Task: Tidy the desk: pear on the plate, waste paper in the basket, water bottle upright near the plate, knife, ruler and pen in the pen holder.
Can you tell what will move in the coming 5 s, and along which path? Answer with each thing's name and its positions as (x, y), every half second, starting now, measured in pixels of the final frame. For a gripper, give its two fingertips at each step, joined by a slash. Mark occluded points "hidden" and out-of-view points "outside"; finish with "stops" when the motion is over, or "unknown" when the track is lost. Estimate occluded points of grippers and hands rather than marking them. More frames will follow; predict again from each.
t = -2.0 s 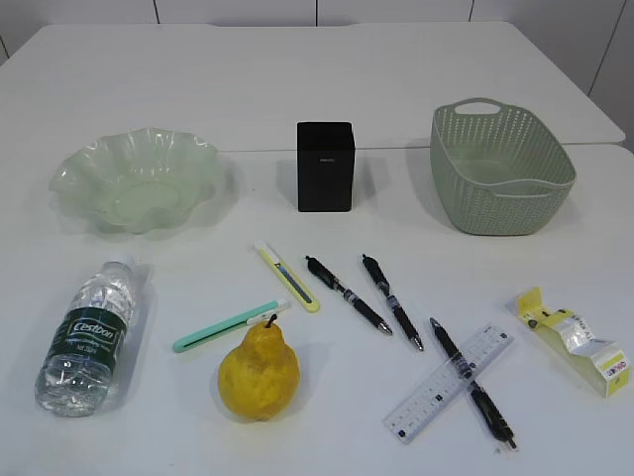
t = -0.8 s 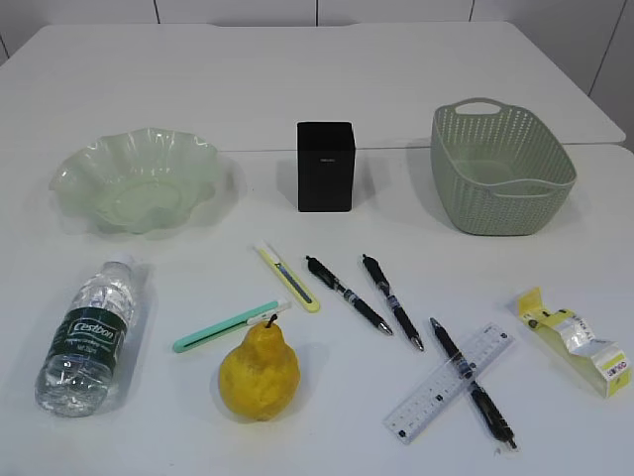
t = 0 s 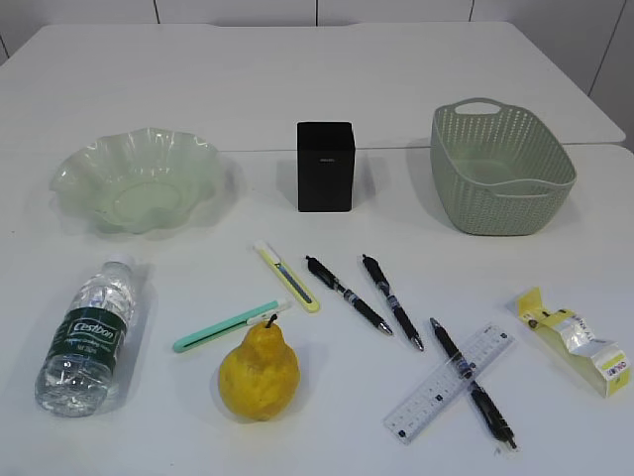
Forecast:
robot's left gripper: outside outside outside outside (12, 114)/(67, 133) (213, 242)/(254, 271) (246, 291)/(283, 323) (248, 307)/(284, 340) (251, 325)/(286, 356) (252, 332)/(283, 360) (252, 339)/(276, 360)

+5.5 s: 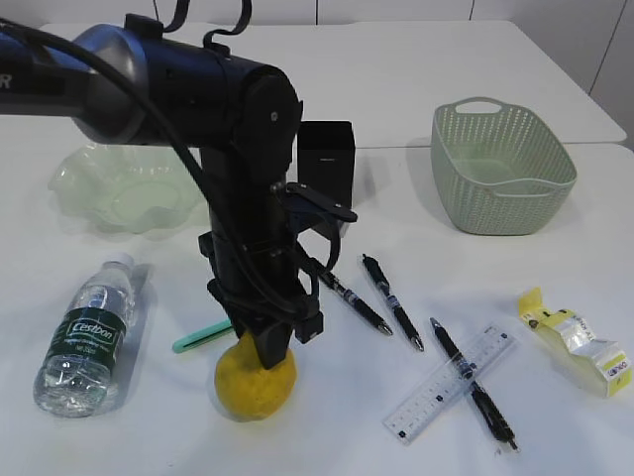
yellow pear: (256, 374) (249, 233) (189, 165) (155, 150) (132, 173) (134, 182) (141, 174) (143, 170) stops
robot's left gripper: (252, 340)/(269, 356) (242, 216)/(261, 231) (132, 96)/(154, 102) (129, 113)/(148, 116) (116, 153)/(134, 155) (121, 161)/(142, 162) (105, 144)/(145, 147) (61, 70)/(107, 72) (19, 81)/(67, 86) outside/(14, 143) outside
robot's right gripper: outside outside outside outside outside outside outside outside outside outside (630, 336)/outside

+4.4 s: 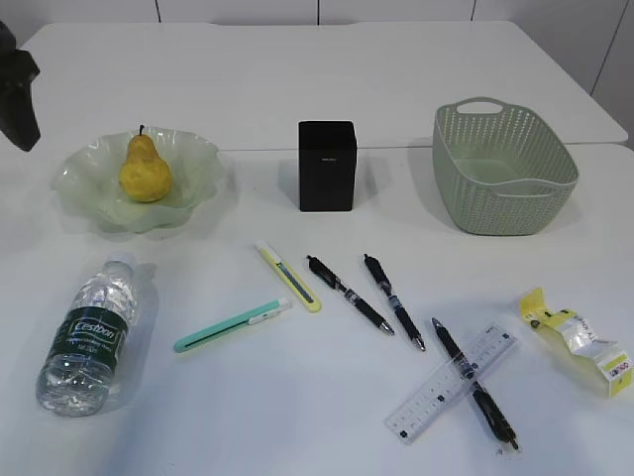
crumpled yellow and white paper: (576, 342) (576, 342) (576, 342) (576, 342) (576, 343) (576, 344) (583, 338) (594, 328) (584, 240) (564, 126) (511, 116)
robot's left gripper: outside/(23, 137) outside outside outside outside outside outside outside outside outside outside
robot's right gripper: outside outside (577, 347)/(615, 326) (570, 332)/(606, 311) (570, 336)/(606, 317) (558, 348)/(593, 330) (567, 343)/(584, 335) (572, 328)/(589, 320) (579, 249)/(597, 242) (552, 110)/(572, 106) (505, 103)/(522, 101)

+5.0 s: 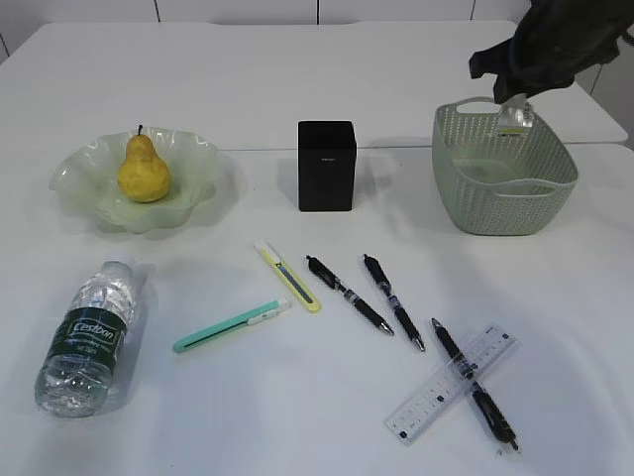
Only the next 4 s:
crumpled yellow and white paper: (514, 112) (478, 162) (472, 172) stops
robot's left gripper: outside outside outside outside outside outside outside/(26, 240) (48, 251)/(101, 250) (67, 286)/(125, 285)
robot's right gripper: (509, 99)/(526, 97) (481, 128)/(515, 124) (494, 142)/(531, 138) (543, 107)/(588, 101) outside outside outside outside outside

